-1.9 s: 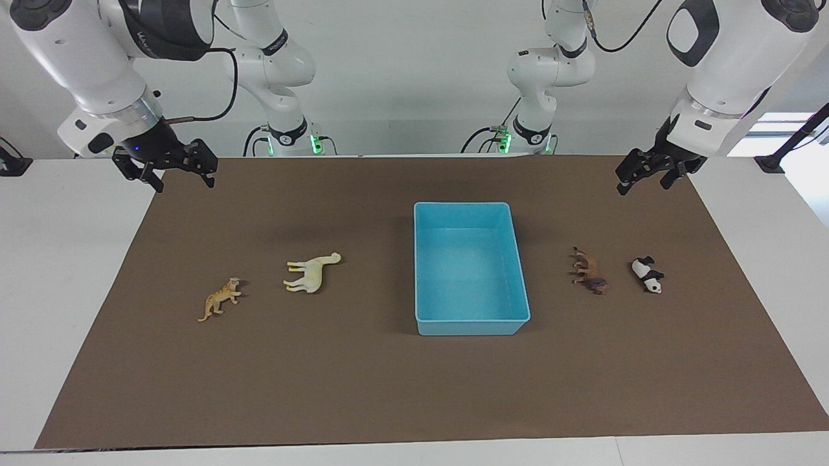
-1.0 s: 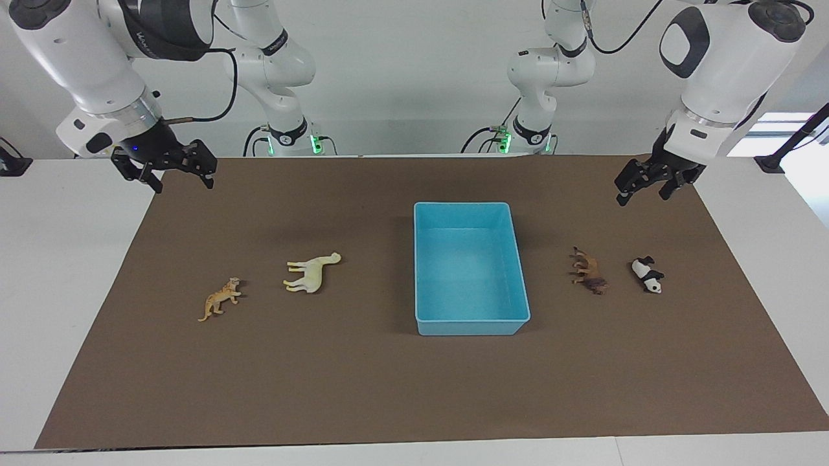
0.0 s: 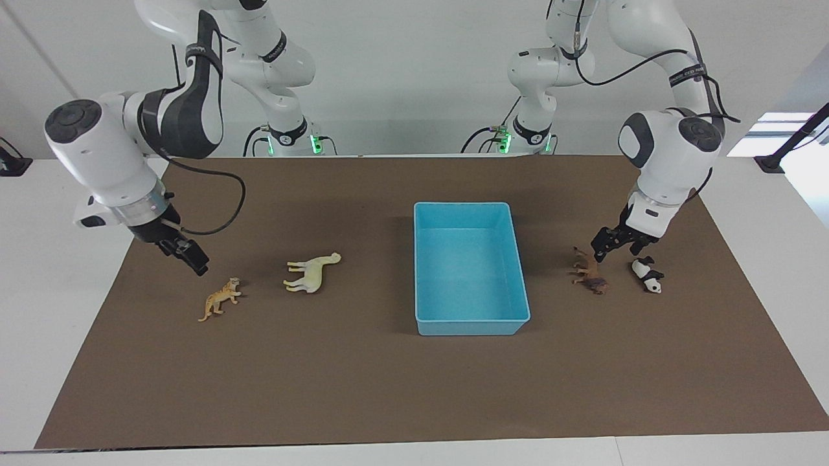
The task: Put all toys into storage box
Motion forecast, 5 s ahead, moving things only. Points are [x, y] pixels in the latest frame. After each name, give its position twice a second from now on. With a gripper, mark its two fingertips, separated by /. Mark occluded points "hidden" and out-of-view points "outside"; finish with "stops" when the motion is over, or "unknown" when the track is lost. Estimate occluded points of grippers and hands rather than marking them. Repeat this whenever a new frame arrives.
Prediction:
orange toy tiger: [222, 298] [222, 298] [222, 298] [222, 298] [222, 298] [222, 298] [219, 295] [225, 278] [304, 262] [445, 262] [457, 276]
brown toy lion: [589, 272] [589, 272] [589, 272] [589, 272] [591, 272] [574, 259] [494, 258] [488, 272] stops
robot's left gripper: [604, 258]/[637, 251] [592, 276]/[624, 269] [586, 284]/[617, 277] [589, 285]/[609, 281] [590, 286]/[605, 281] [563, 271]/[576, 262] [493, 273]/[505, 264] [498, 271]/[521, 252] [589, 271]/[617, 254] [629, 266]/[663, 259] [640, 263]/[672, 257]
robot's right gripper: [171, 253]/[201, 271] [179, 271]/[200, 296] [194, 285]/[213, 308] [204, 295]/[219, 320] [212, 289]/[227, 314] [217, 292]/[229, 309] [216, 292]/[223, 299] [233, 267]/[244, 273] [380, 246]/[393, 250] [449, 247]/[467, 251] [397, 242]/[435, 254]

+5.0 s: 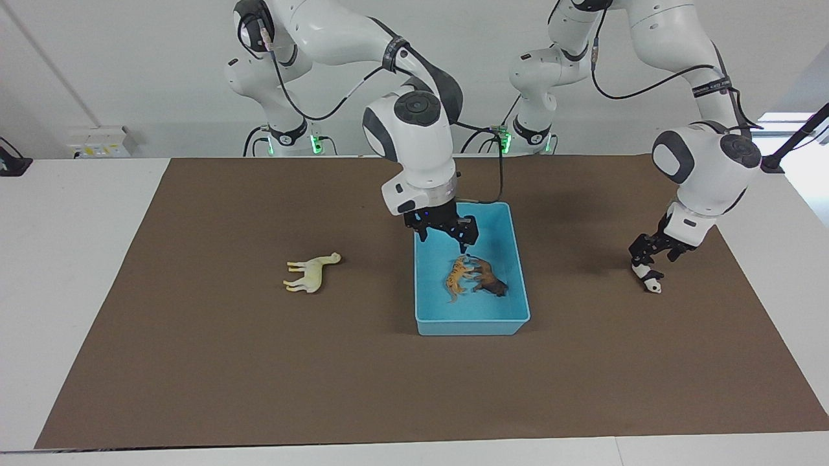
cream toy llama: [311, 273] [311, 273] [311, 273] [311, 273] [311, 273] [311, 273] [311, 275] [317, 271] [347, 253] [412, 245] [450, 260]
black and white toy panda: [648, 274] [648, 274] [648, 274] [648, 274] [650, 273] [633, 269] [538, 249] [498, 247] [469, 254] [457, 256] [458, 256]
robot's left gripper: [639, 262]/[671, 257] [632, 262]/[663, 256] [635, 267]/[666, 260] [633, 270]/[660, 265] [639, 272]/[651, 269] [608, 271]/[621, 266] [516, 249]/[528, 241] [475, 249]/[488, 241] [494, 244]/[520, 225] [568, 207]/[602, 194] [596, 188]/[633, 181]
robot's right gripper: [388, 242]/[426, 254] [286, 255]/[327, 259] [274, 264]/[312, 264] [288, 268]/[324, 270] [299, 266]/[333, 271] [295, 272]/[329, 274] [303, 276]/[324, 277] [299, 275]/[314, 276] [305, 256]/[321, 259] [422, 236]/[438, 239] [445, 250]/[468, 254]

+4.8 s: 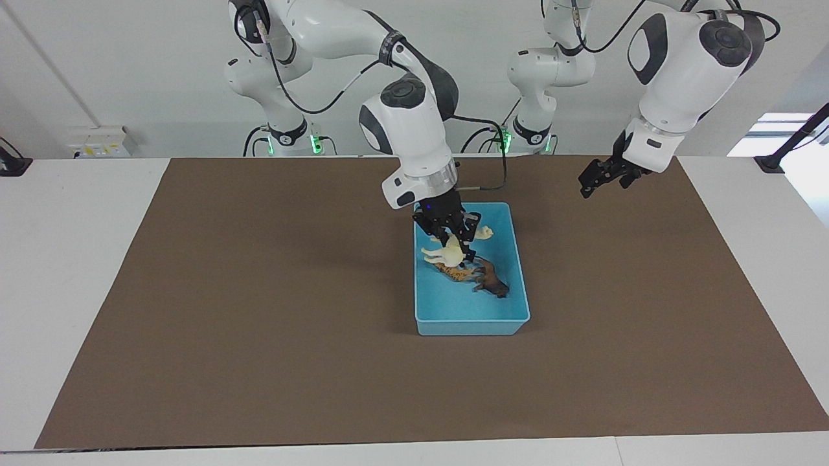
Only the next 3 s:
cream toy llama: [452, 250] [447, 279] [443, 306] stops
robot's right gripper: [448, 248]/[465, 250] [419, 239]/[458, 247] [284, 220]/[329, 222] [163, 181]/[209, 178] [156, 184]/[202, 184] stops

